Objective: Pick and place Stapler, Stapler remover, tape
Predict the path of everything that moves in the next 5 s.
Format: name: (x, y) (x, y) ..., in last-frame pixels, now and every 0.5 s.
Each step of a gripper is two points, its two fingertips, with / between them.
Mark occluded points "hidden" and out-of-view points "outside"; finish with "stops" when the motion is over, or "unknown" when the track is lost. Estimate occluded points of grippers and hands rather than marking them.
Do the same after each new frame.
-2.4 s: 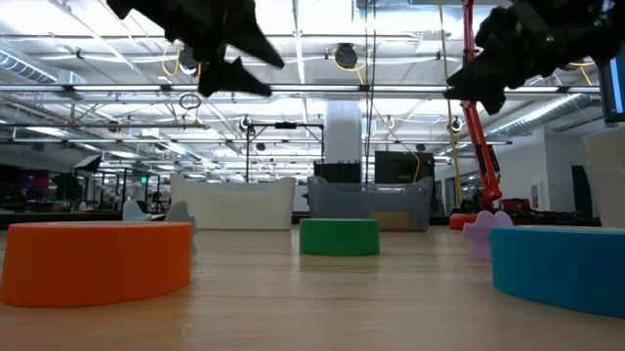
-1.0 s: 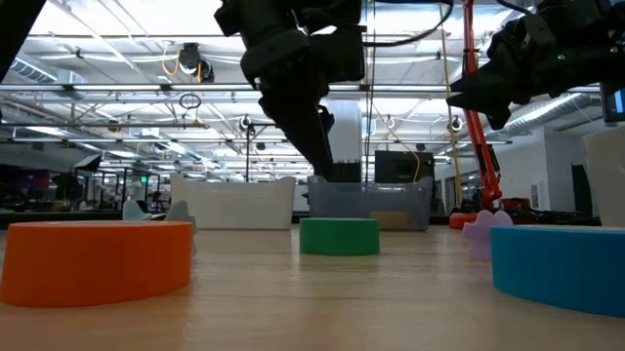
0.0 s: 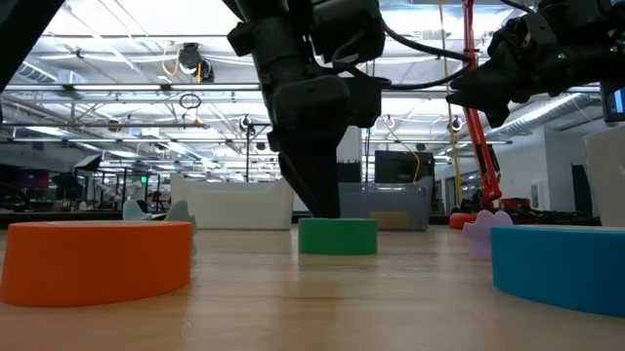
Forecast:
green tape roll: (338, 236) (328, 225) (318, 214) (324, 187) (386, 104) (410, 55) (409, 53) (410, 50) (412, 49) (412, 50) (405, 61)
robot's left gripper: (327, 222)/(333, 217) (328, 237)/(332, 239) (319, 247)/(323, 250) (314, 205)/(315, 204) (382, 114)/(384, 113) (413, 61)/(414, 58) (411, 62)/(413, 59) (415, 55)/(417, 53) (417, 53)/(419, 51) (414, 59)/(418, 53) (353, 89)/(362, 81)
robot's right gripper: (453, 90)/(450, 102) (453, 90)/(450, 103) (453, 90)/(450, 103) (452, 88)/(449, 101) (457, 45)/(450, 62) (441, 44)/(433, 68) (422, 46)/(415, 77) (419, 42)/(413, 69) (420, 40)/(417, 48) (419, 39)/(418, 44) (413, 68)/(412, 72)

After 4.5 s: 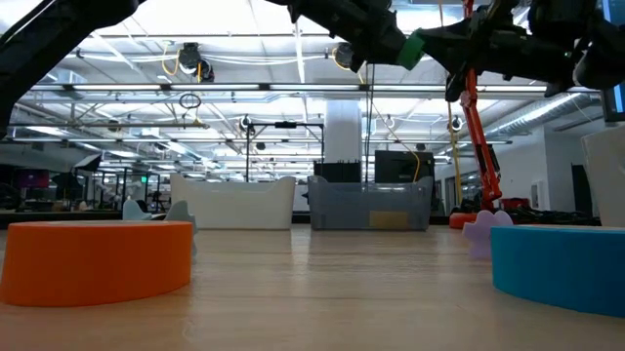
green tape roll: (412, 50) (405, 61) (398, 72) (392, 83) (366, 102) (351, 130) (349, 164) (352, 182) (354, 193) (353, 203) (351, 210)
robot's left gripper: (414, 59)/(418, 53) (353, 89)/(362, 81) (309, 72)/(316, 61) (271, 57)/(278, 42) (231, 65)/(238, 49) (203, 64)/(207, 48) (195, 68)/(198, 52) (198, 64)/(199, 47) (192, 71)/(193, 53) stops
robot's right gripper: (419, 39)/(418, 44) (413, 68)/(412, 72) (408, 72)/(407, 75) (391, 77)/(391, 80) (358, 92)/(359, 95) (342, 125)/(344, 126) (343, 171)/(345, 172) (347, 190)/(349, 190) (348, 189)/(350, 190) (344, 201)/(346, 202) (345, 203)/(351, 205)

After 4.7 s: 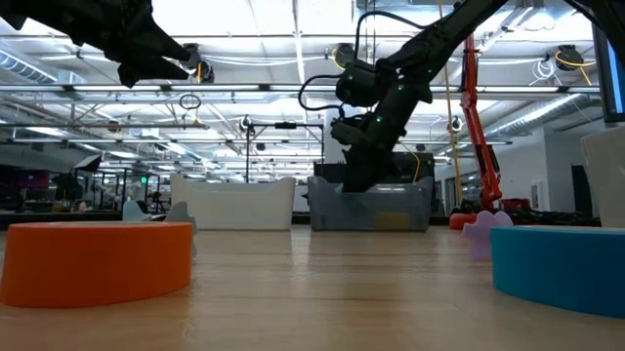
green tape roll: (352, 207) (350, 212) (348, 216) (347, 221) stops
robot's right gripper: (344, 201)/(347, 203) (344, 202)/(351, 205) (341, 191)/(347, 195) (356, 142)/(358, 150) (359, 120)/(360, 130) (357, 76)/(351, 92) (417, 51)/(393, 72) (433, 53)/(404, 77) (493, 74)/(452, 101) (552, 193)/(486, 209) (529, 189)/(461, 205)

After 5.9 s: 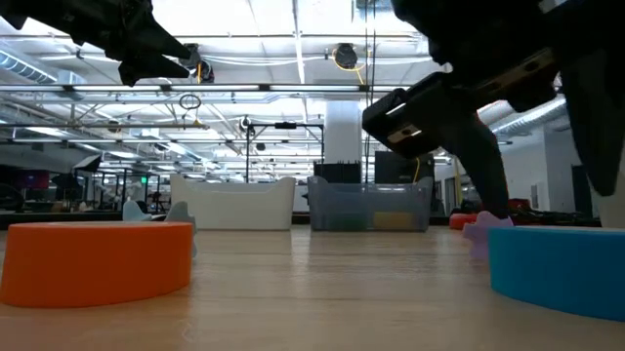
blue tape roll: (587, 272) (576, 253) (501, 171) (359, 27) (327, 79) (353, 122) (377, 163) (372, 186) (374, 191) (377, 193) (381, 198)
robot's right gripper: (576, 199)/(488, 221) (553, 283)/(476, 287) (453, 250)/(441, 252) (334, 51)/(330, 57) (320, 89)/(320, 91) (354, 128)/(356, 128) (378, 165)/(380, 165) (374, 196)/(376, 196) (375, 199)/(377, 199) (379, 202)/(381, 202) (381, 206)/(383, 205)

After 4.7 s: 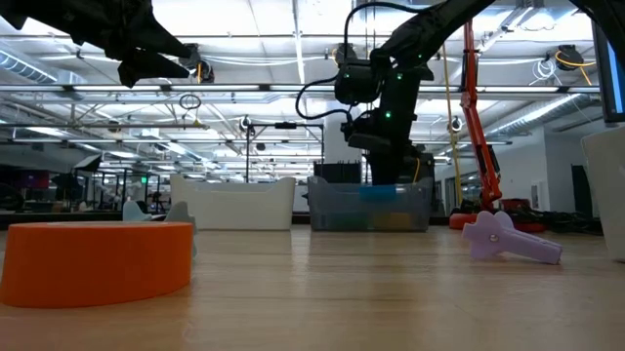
robot's left gripper: (191, 73)/(192, 54) (191, 73)/(192, 54) (191, 73)/(192, 54) (191, 73)/(192, 54) (190, 72)/(191, 47) (190, 61)/(190, 30) (210, 26)/outside (195, 7)/outside (154, 70)/(149, 8) (134, 128)/(169, 78) (10, 134)/(116, 102)
robot's right gripper: (379, 202)/(381, 201) (385, 209)/(387, 209) (382, 210)/(390, 209) (377, 170)/(389, 172) (358, 92)/(361, 103) (402, 76)/(402, 77) (441, 65)/(441, 65) (464, 43)/(464, 43) (476, 49)/(476, 50) (482, 46)/(481, 46) (501, 23)/(501, 23)

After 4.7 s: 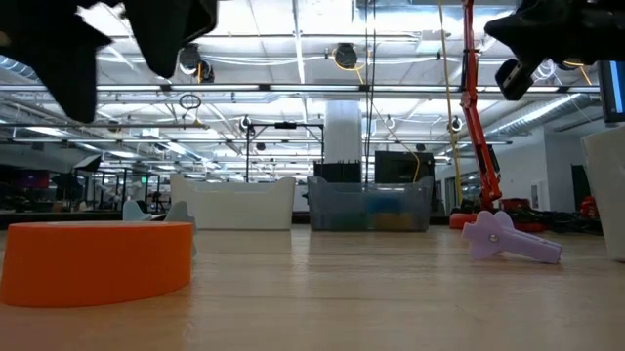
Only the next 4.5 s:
orange tape roll: (97, 263) (97, 263) (102, 263) (84, 266) (232, 148) (380, 30) (393, 75) (354, 118) (337, 138) (341, 150)
robot's left gripper: (90, 123)/(161, 79) (4, 205)/(124, 175) outside/(120, 209) outside/(94, 279) (18, 289)/(49, 283) (360, 54)/(371, 45) (383, 91)/(388, 86) (338, 135)/(341, 133) (333, 140)/(336, 139) (339, 148)/(342, 147)
robot's right gripper: (488, 33)/(488, 34) (505, 19)/(505, 19) (510, 15)/(509, 15) (510, 15)/(509, 15) (510, 15)/(509, 15) (510, 15)/(509, 16) (509, 16)/(509, 16) (508, 17)/(508, 18) (503, 21)/(502, 22) (472, 70)/(472, 70)

